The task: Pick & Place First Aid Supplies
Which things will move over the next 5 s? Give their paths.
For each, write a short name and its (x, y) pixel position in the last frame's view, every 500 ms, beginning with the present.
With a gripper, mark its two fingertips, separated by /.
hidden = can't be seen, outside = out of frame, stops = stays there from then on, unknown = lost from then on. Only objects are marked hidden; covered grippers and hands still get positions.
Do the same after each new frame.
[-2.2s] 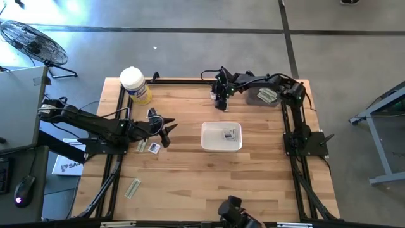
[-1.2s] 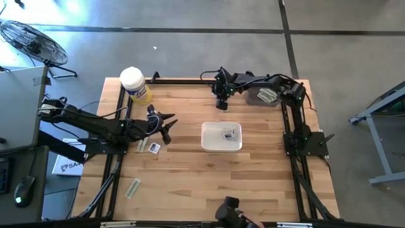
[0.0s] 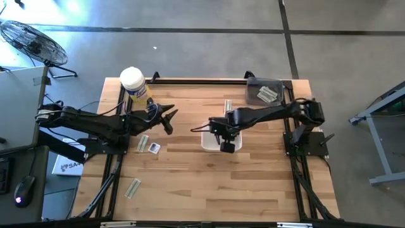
white plastic tray: (221, 137) (221, 137) (221, 137) (221, 137) (222, 136) (223, 136) (223, 136) (221, 138) (218, 146) stops
square alcohol wipe packet: hidden hidden hidden hidden hidden hidden hidden (228, 136) (225, 143) stops
robot's right gripper: (226, 136)/(226, 136) (228, 136)/(228, 136) (229, 136)/(229, 136) (230, 134)/(230, 134) (233, 138)/(233, 138) (230, 134)/(230, 132) (225, 122)/(226, 119) (225, 120)/(227, 116) (219, 120)/(220, 117) (225, 112)/(228, 109) (225, 113)/(228, 109)

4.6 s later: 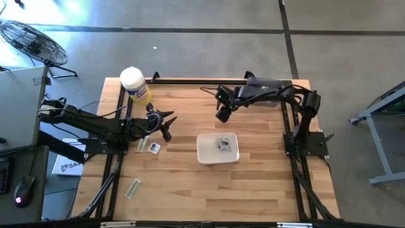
robot's left gripper: (174, 112)/(177, 117) (174, 111)/(177, 115) (175, 110)/(178, 114) (175, 109)/(178, 114) (176, 112)/(178, 116) (176, 113)/(179, 117) (176, 113)/(178, 117) (176, 114)/(179, 118) (176, 114)/(179, 119) (172, 111)/(175, 115) (163, 110)/(167, 112)
robot's right gripper: (223, 112)/(227, 108) (224, 115)/(226, 110) (224, 117)/(226, 114) (224, 114)/(224, 113) (222, 107)/(222, 107) (237, 90)/(237, 90) (263, 89)/(263, 89) (265, 90)/(265, 90) (259, 85)/(264, 85) (227, 83)/(231, 80) (212, 97)/(215, 93)

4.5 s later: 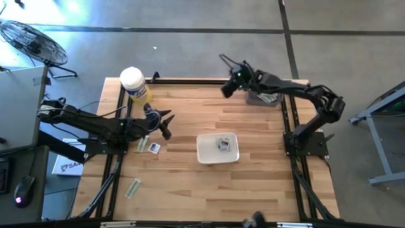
square alcohol wipe packet: hidden hidden hidden hidden hidden hidden hidden (204, 127) (223, 142) (227, 144) hidden
robot's left gripper: (172, 111)/(175, 115) (163, 110)/(167, 112) (157, 111)/(162, 111) (154, 112)/(159, 113) (153, 114)/(157, 114) (151, 115)/(152, 115) (173, 114)/(173, 114) (205, 129)/(205, 129) (224, 144)/(224, 144) stops
robot's right gripper: (227, 83)/(231, 80) (212, 97)/(215, 93) (213, 96)/(216, 92) (213, 95)/(216, 92) (213, 95)/(216, 92) (215, 93)/(218, 89) (227, 100)/(230, 95) (241, 99)/(243, 94) (247, 105)/(250, 101) (245, 122)/(247, 118) (242, 125)/(244, 121)

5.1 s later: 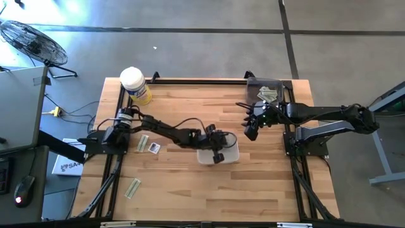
square alcohol wipe packet: (154, 148) (154, 148) (154, 148) (154, 148) hidden (154, 148) (155, 148) (156, 148) (161, 148) (180, 149) (208, 145)
robot's left gripper: (227, 144)/(227, 144) (226, 144)/(226, 145) (229, 140)/(230, 145) (203, 137)/(205, 142) (173, 147)/(175, 151) (159, 148)/(162, 152) (159, 147)/(161, 151) (158, 146)/(160, 148) (161, 148)/(161, 148) (183, 150)/(183, 151) (210, 147)/(210, 147)

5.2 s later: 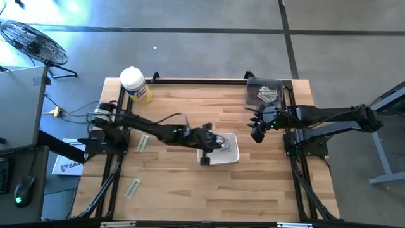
robot's left gripper: (221, 147)/(221, 147) (231, 146)/(231, 147) (228, 145)/(228, 147) (229, 141)/(229, 146) (210, 139)/(211, 144) (169, 135)/(172, 139) (147, 137)/(151, 138) (148, 136)/(152, 138) (150, 135)/(154, 137) (146, 136)/(150, 137) (149, 135)/(150, 136)

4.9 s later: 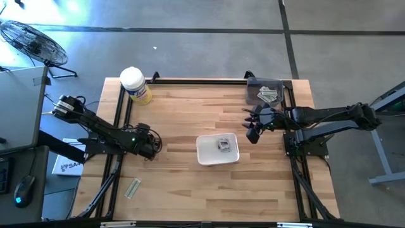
wrapped adhesive bandage: hidden hidden hidden (196, 135) (203, 134) (208, 135) (209, 133) (222, 117) hidden hidden hidden
robot's left gripper: (148, 135)/(151, 136) (153, 135)/(153, 135) (174, 132)/(174, 132) (199, 135)/(199, 135) (206, 137)/(206, 137) (208, 135)/(208, 135) (209, 134)/(209, 135) (203, 128)/(203, 133) (193, 121)/(195, 128) (194, 123)/(196, 130) (194, 124)/(196, 131)
robot's right gripper: (242, 125)/(244, 121) (240, 124)/(243, 120) (226, 130)/(227, 125) (211, 141)/(210, 134) (203, 137)/(202, 128) (204, 141)/(202, 133) (203, 137)/(203, 137) (211, 123)/(211, 123) (258, 88)/(258, 88) (273, 87)/(273, 87) (273, 88)/(274, 88)

